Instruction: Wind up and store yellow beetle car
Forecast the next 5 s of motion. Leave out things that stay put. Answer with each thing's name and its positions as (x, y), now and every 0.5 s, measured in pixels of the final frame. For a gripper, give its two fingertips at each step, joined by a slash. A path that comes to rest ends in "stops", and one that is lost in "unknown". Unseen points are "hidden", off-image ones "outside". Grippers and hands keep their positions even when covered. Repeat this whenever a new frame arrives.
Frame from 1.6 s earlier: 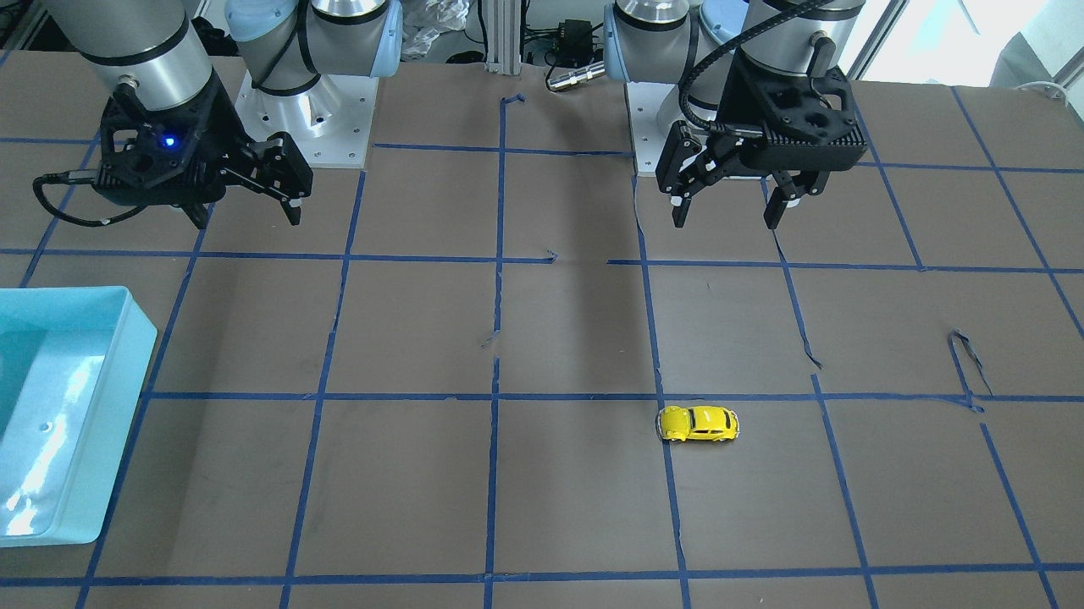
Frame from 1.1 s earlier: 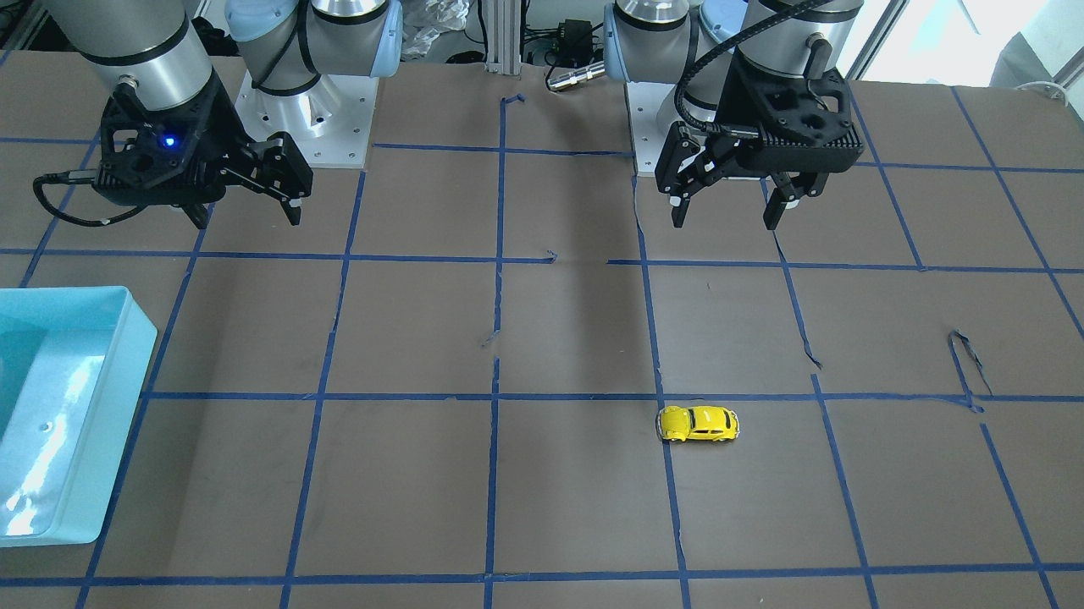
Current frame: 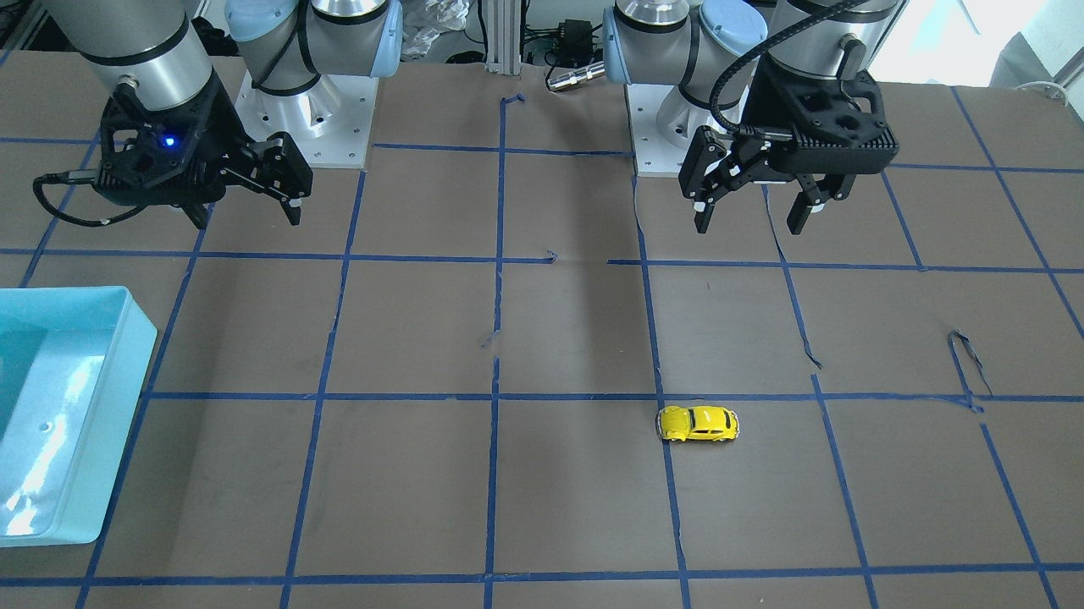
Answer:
robot's left gripper: (787, 229)/(703, 228) (789, 229)/(704, 228) (789, 229)/(705, 228) (789, 236)/(705, 232) (783, 275)/(705, 243) (744, 337)/(699, 283) (735, 412)/(713, 350) (717, 438)/(709, 377) (709, 443)/(699, 384) (703, 451)/(692, 393) (700, 445)/(692, 401)

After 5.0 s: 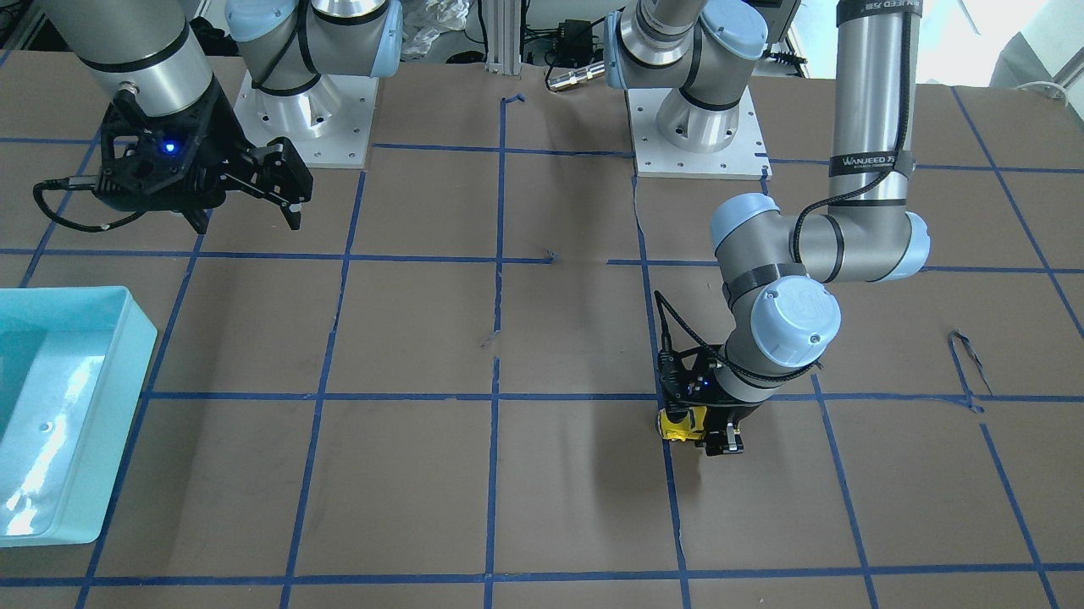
yellow beetle toy car: (698, 425) (699, 425) (713, 425) (750, 425) (787, 426) (772, 426) (688, 424) (521, 419) (371, 414) (221, 409) (186, 408)
robot's left gripper: (700, 444)/(692, 402) (702, 441)/(695, 405) (724, 439)/(718, 411) (769, 440)/(763, 412) (799, 440)/(792, 412) (806, 444)/(796, 408) (802, 448)/(788, 399) (748, 419)/(725, 367) (741, 351)/(691, 305) (726, 287)/(650, 258) (750, 235)/(664, 220)
robot's right gripper: (293, 223)/(208, 226) (293, 223)/(208, 226) (293, 221)/(209, 224) (293, 221)/(209, 224) (293, 221)/(209, 225) (293, 222)/(209, 225) (294, 222)/(209, 226) (294, 223)/(209, 226) (293, 224)/(209, 228) (293, 241)/(211, 246) (236, 271)/(152, 299)

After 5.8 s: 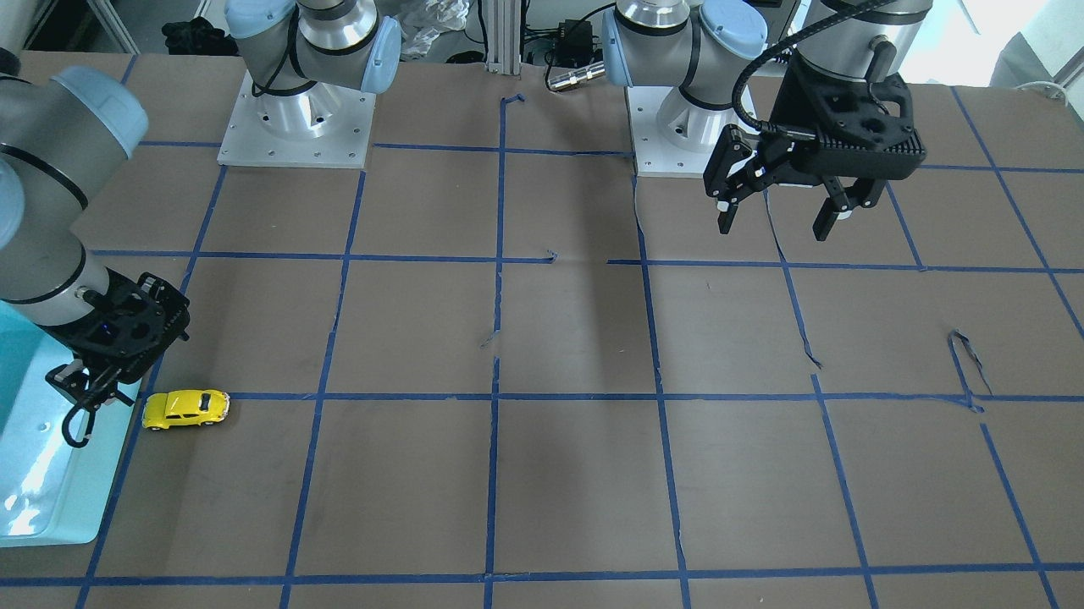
yellow beetle toy car: (186, 408) (186, 408) (186, 408) (182, 410) (173, 414) (166, 416) (164, 399) (46, 374) (30, 388) (21, 404) (25, 411)
robot's left gripper: (812, 236)/(726, 230) (810, 236)/(723, 231) (795, 234)/(709, 229) stops
robot's right gripper: (179, 336)/(125, 394) (190, 354)/(158, 413) (198, 359)/(175, 417) (204, 366)/(182, 421) (197, 386)/(185, 415) (173, 401)/(158, 432) (170, 380)/(152, 415) (36, 350)/(11, 387) outside (14, 391)/outside (20, 392)/outside

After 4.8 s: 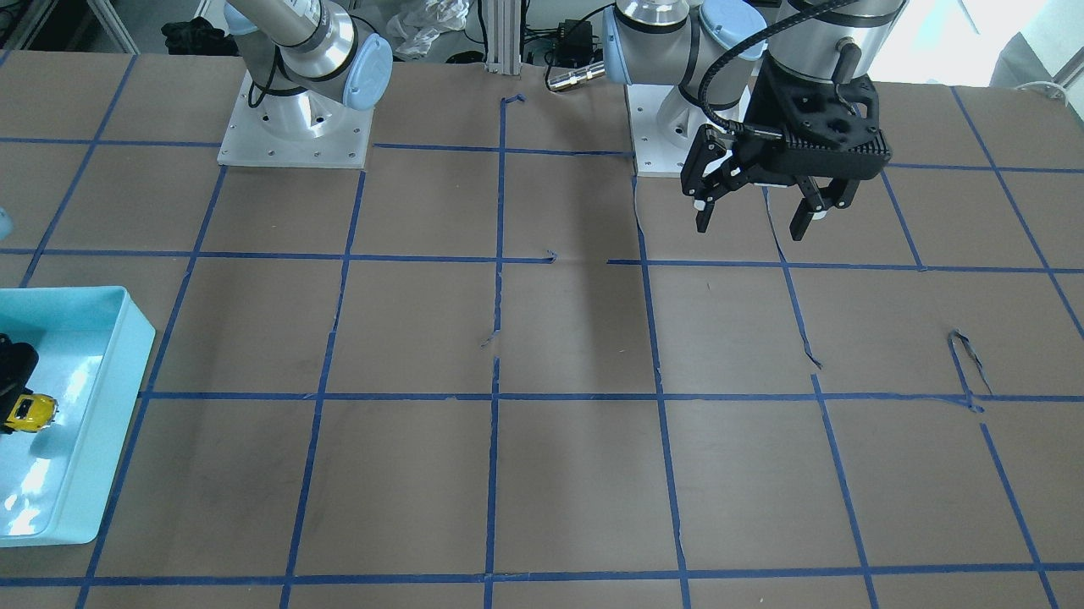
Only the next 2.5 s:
yellow beetle toy car: (17, 413) (33, 410) (47, 408) stops
robot's right gripper: (19, 394)/(2, 427) (17, 377)/outside outside outside (102, 267)/(12, 246) (237, 268)/(163, 244)

